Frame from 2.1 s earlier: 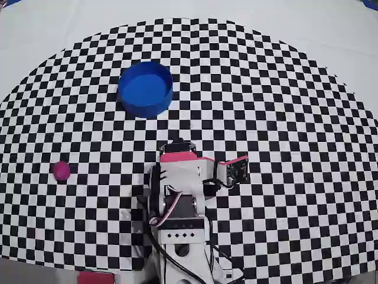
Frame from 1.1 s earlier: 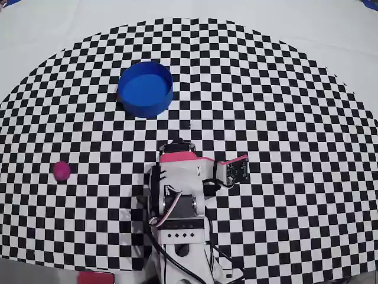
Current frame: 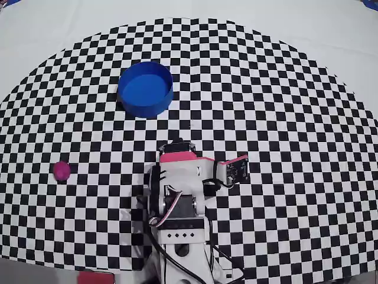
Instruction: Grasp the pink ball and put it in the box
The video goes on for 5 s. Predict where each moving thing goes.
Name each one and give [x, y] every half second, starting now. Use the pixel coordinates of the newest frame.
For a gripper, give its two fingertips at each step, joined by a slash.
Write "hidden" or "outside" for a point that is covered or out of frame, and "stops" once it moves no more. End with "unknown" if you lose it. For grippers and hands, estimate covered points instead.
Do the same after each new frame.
gripper: [184, 126]/[184, 126] [184, 126]/[184, 126] [184, 126]/[184, 126] [184, 126]/[184, 126] [184, 123]/[184, 122] [187, 93]/[181, 81] [193, 75]/[170, 72] [193, 72]/[169, 72] [188, 71]/[164, 72] [169, 72]/[145, 76] [142, 77]/[119, 84]

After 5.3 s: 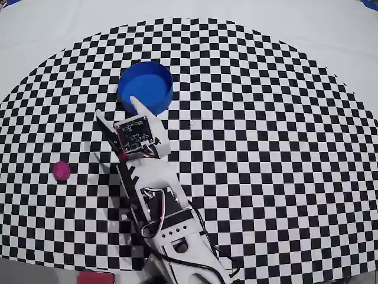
gripper: [127, 82]/[105, 91] [101, 94]/[81, 106] [84, 103]/[66, 117] [71, 114]/[54, 131] [59, 124]/[44, 142] [57, 127]/[42, 145] [55, 129]/[41, 147] [56, 130]/[42, 148] [58, 134]/[45, 152] stops

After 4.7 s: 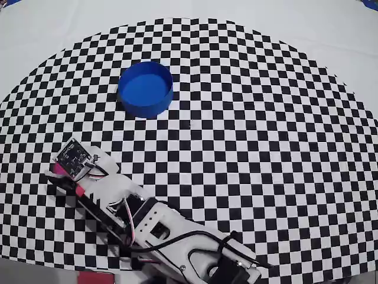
gripper: [56, 134]/[42, 151] [54, 132]/[41, 150] [57, 132]/[44, 149] [63, 135]/[50, 151] [61, 133]/[48, 149] [61, 134]/[48, 149] [64, 137]/[51, 153] [64, 138]/[52, 153] [66, 142]/[55, 157] [65, 141]/[53, 156] [62, 142]/[51, 157]

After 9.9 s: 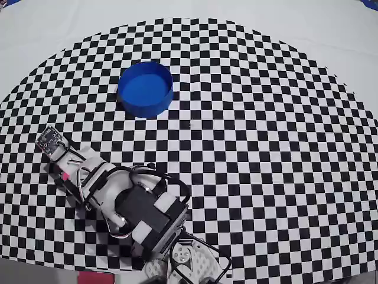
pink ball: [61, 171] hidden hidden [53, 154] [51, 150] [55, 138] [67, 124] [83, 111] [98, 102] [106, 97] hidden
gripper: [63, 145]/[52, 160] [62, 146]/[56, 154] [57, 141]/[51, 150] [50, 129]/[44, 137] [50, 120]/[43, 129] [56, 111]/[48, 120] [71, 96]/[62, 104] [88, 83]/[78, 90] [103, 73]/[92, 79] [122, 67]/[111, 72] [133, 65]/[121, 69]

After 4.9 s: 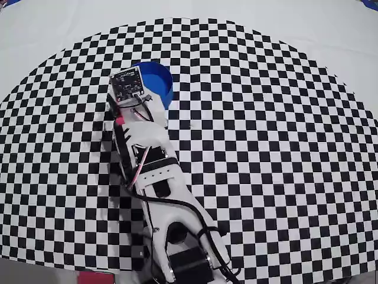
gripper: [133, 65]/[121, 69] [144, 62]/[132, 66] [155, 60]/[143, 63] [158, 68]/[146, 71] [155, 63]/[143, 65] [156, 60]/[144, 63] [157, 63]/[146, 66] [159, 60]/[147, 63] [160, 60]/[149, 62] [160, 56]/[149, 58] [160, 55]/[149, 58]

